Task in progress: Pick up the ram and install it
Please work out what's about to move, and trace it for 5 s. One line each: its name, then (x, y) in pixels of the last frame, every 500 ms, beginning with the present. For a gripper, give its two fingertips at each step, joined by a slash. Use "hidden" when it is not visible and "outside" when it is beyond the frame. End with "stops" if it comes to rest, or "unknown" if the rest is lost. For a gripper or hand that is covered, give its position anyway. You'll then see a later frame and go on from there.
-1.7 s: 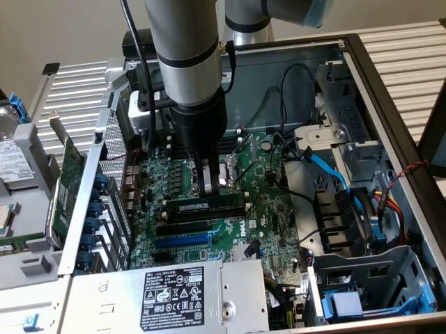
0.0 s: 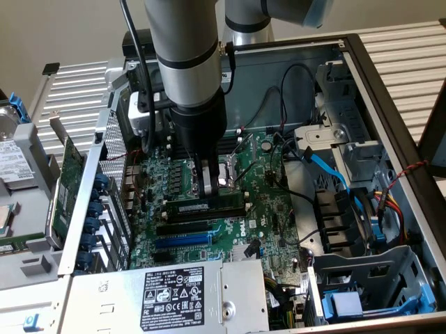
black robot gripper: (212, 207)/(210, 199) (212, 207)/(210, 199) (212, 208)/(210, 198) (212, 210)/(210, 196) (211, 207)/(210, 193) (210, 204)/(209, 190) (210, 201)/(208, 187) (208, 199)/(207, 185) (206, 198)/(205, 184) stops

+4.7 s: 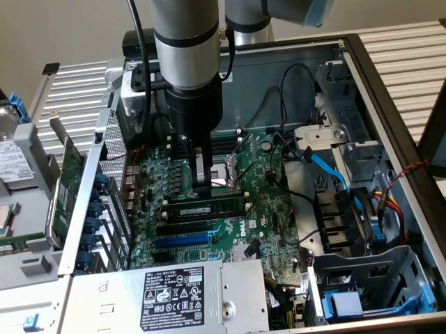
black robot gripper: (203, 197)/(202, 183) (203, 197)/(202, 185) (203, 196)/(203, 187) (204, 198)/(203, 189) (204, 199)/(204, 191) (205, 201)/(204, 193) (206, 202)/(205, 195) stops

